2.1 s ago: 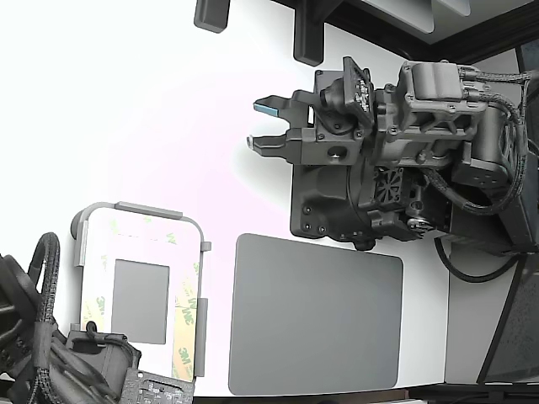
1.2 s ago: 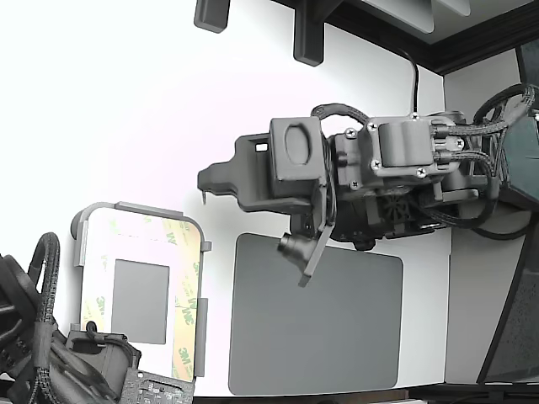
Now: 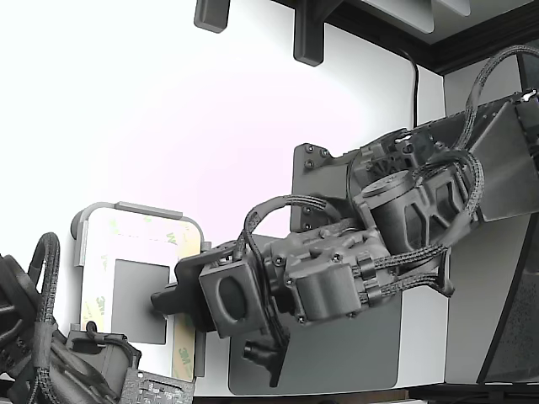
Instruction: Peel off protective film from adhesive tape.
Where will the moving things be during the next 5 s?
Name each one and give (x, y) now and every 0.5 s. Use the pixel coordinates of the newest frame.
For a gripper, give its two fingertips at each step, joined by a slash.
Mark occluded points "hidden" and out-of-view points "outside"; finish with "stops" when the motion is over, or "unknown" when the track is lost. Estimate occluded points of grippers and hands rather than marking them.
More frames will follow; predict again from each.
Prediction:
right gripper: (152, 300)/(157, 300) (151, 342)/(157, 340) (152, 354)/(158, 351) (151, 355)/(157, 351) (154, 356)/(160, 352) (156, 357)/(161, 353) (154, 359)/(160, 356) (148, 356)/(154, 353) (151, 359)/(157, 355) stops

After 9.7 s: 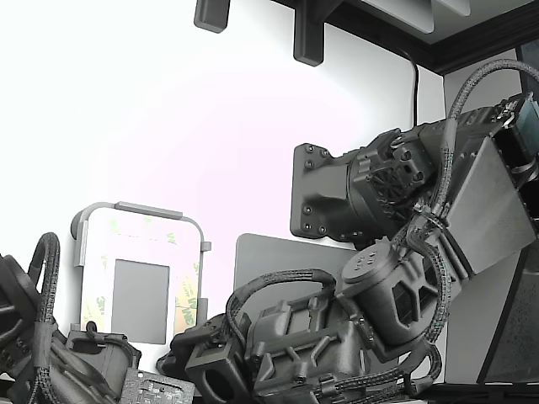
right gripper: (157, 364)/(163, 361) (158, 366)/(164, 362) (160, 367)/(166, 364) (161, 366)/(167, 362) (164, 363)/(170, 360) (163, 360)/(169, 357) (160, 358)/(166, 354) (158, 354)/(164, 351) (156, 351)/(162, 347) (178, 343)/(186, 327) (235, 279)/(242, 275)

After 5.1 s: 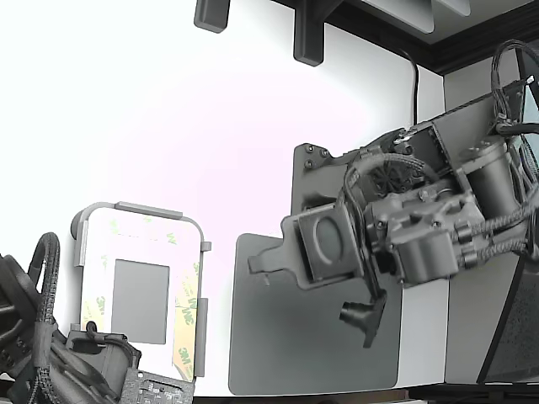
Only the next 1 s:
right gripper: (248, 263)/(254, 263) (254, 153)/(251, 181) (256, 106)/(249, 144)

